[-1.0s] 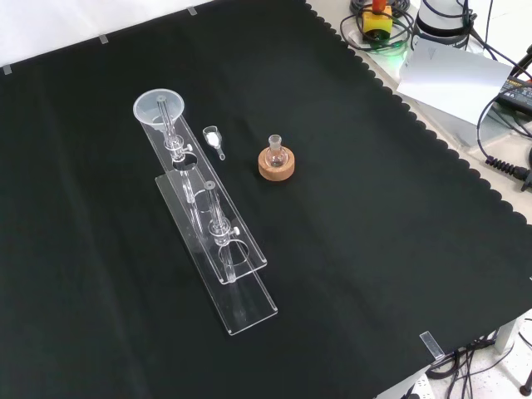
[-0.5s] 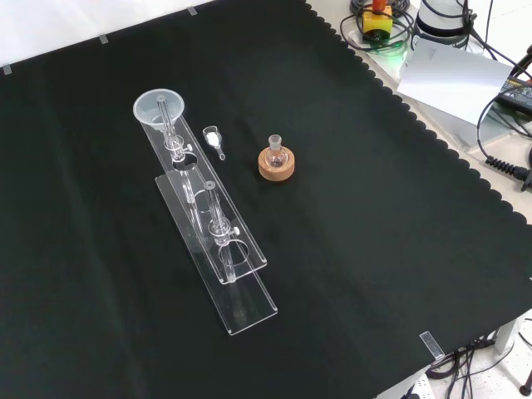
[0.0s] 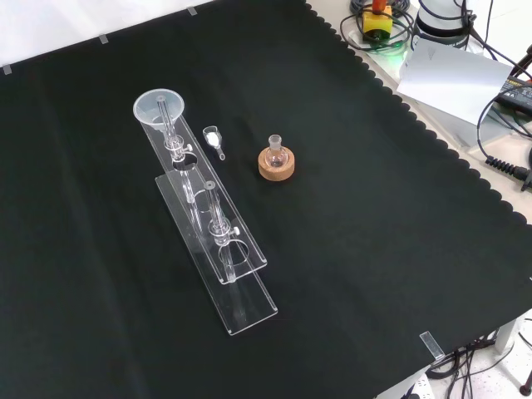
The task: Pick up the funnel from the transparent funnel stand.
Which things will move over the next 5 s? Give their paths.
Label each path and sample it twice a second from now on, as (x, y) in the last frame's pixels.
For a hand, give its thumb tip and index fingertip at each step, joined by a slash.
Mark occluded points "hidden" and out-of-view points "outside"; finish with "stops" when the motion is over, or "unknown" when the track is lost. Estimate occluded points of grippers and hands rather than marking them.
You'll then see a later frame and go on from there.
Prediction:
five-fingered robot hand: outside outside outside (173, 32)/(113, 19) (166, 68)/(100, 59) (173, 92)/(106, 92) (179, 106)/(109, 111) (182, 108)/(112, 115) (187, 104)/(115, 110) (191, 104)/(119, 110) (194, 109)/(122, 116)

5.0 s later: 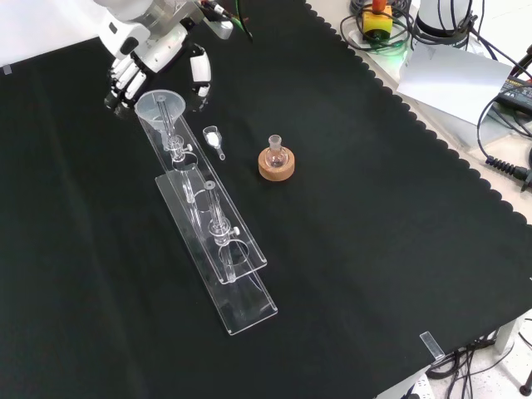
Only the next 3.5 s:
translucent plastic funnel: (160, 114) (160, 114) (160, 114) (160, 112) (160, 110) (161, 104) (162, 79) (164, 60)
five-fingered robot hand: (194, 109)/(122, 116) (194, 115)/(122, 124) (193, 118)/(123, 128) (193, 116)/(125, 127) (193, 114)/(128, 125) (193, 108)/(130, 117) (195, 86)/(130, 87) (196, 67)/(130, 63)

